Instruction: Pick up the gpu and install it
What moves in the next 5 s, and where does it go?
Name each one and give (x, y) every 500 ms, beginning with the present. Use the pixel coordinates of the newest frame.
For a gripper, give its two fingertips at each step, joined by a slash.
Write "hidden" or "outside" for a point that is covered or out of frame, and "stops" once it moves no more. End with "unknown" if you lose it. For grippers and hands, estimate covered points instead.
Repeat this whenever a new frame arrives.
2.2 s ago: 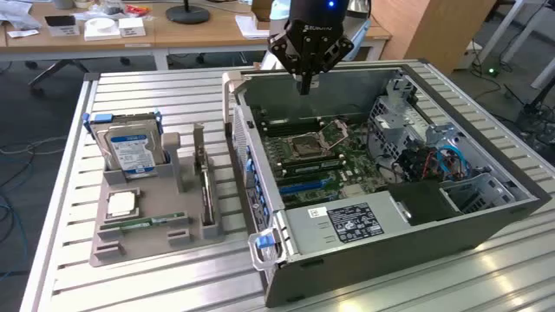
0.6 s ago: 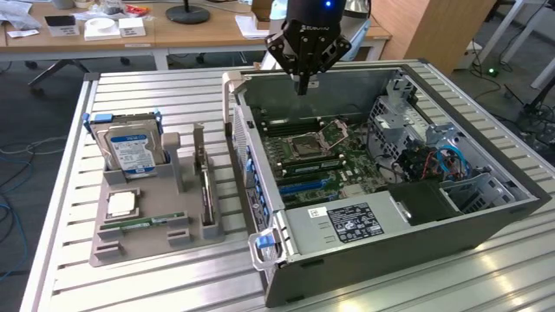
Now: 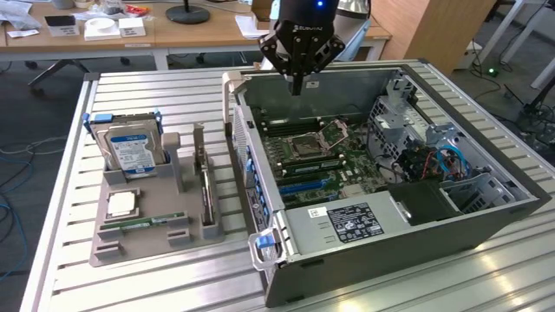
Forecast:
gripper: (295, 93)/(293, 93) (292, 94)/(290, 94) (289, 94)/(287, 94) (283, 94)/(281, 94) (275, 95)/(272, 95) (266, 96)/(263, 96) (257, 97)/(254, 97) (249, 98)/(246, 98) (241, 99)/(238, 99) (231, 100)/(228, 100) (224, 100)/(221, 100)

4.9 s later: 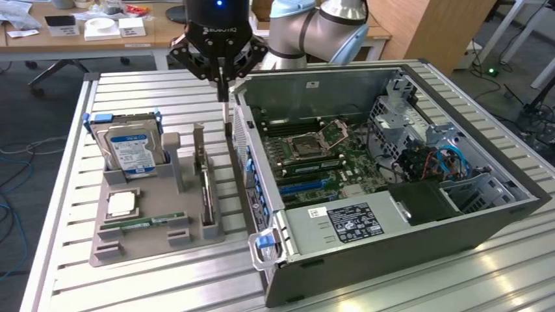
gripper: (225, 100)/(222, 100) (220, 101)/(217, 101) (213, 101)/(210, 102) (210, 102)/(207, 102) (205, 102)/(202, 102) (203, 102)/(200, 103) (202, 103)/(199, 103) (202, 107)/(200, 107) (202, 111)/(199, 111) (202, 115)/(199, 115) (200, 118)/(197, 118)

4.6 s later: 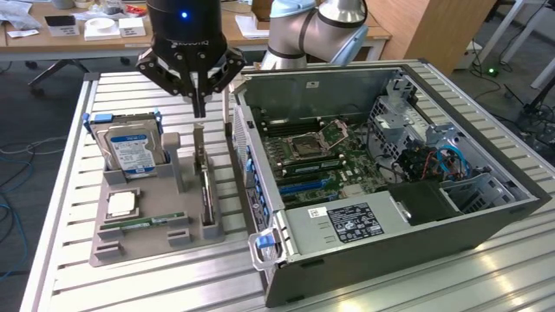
gripper: (202, 116)/(199, 116) (199, 118)/(196, 118) (196, 120)/(193, 121) (195, 122)/(192, 122) (195, 122)/(192, 122) (195, 122)/(192, 122) (196, 122)/(191, 122) (203, 121)/(184, 123) (204, 121)/(183, 123) (205, 125)/(183, 127) (205, 129)/(184, 131)

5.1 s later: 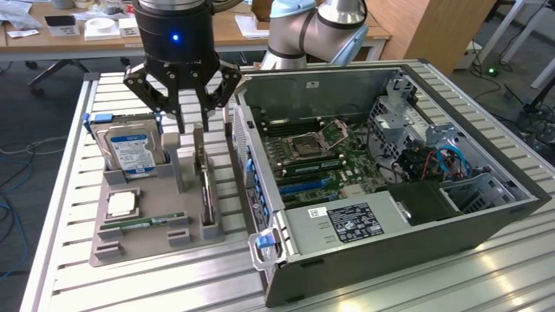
gripper: (205, 129)/(184, 131) (205, 130)/(184, 132) (205, 134)/(185, 136) (205, 139)/(185, 141) (206, 143)/(185, 144) (206, 145)/(186, 147) (206, 147)/(186, 149) (206, 148)/(186, 149) (206, 149)/(187, 151) (207, 151)/(187, 153) (207, 154)/(187, 156)

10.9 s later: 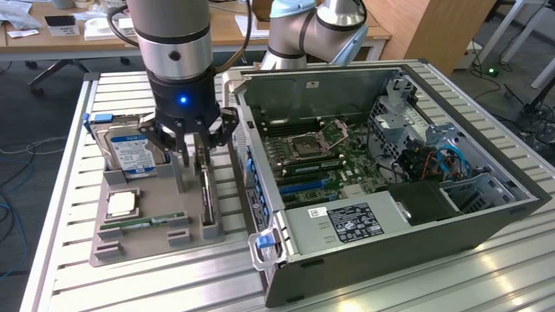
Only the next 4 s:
gripper: (208, 162)/(189, 164) (208, 165)/(190, 167) (208, 168)/(190, 170) (209, 170)/(191, 172) (209, 173)/(191, 175) (209, 173)/(191, 175) stops

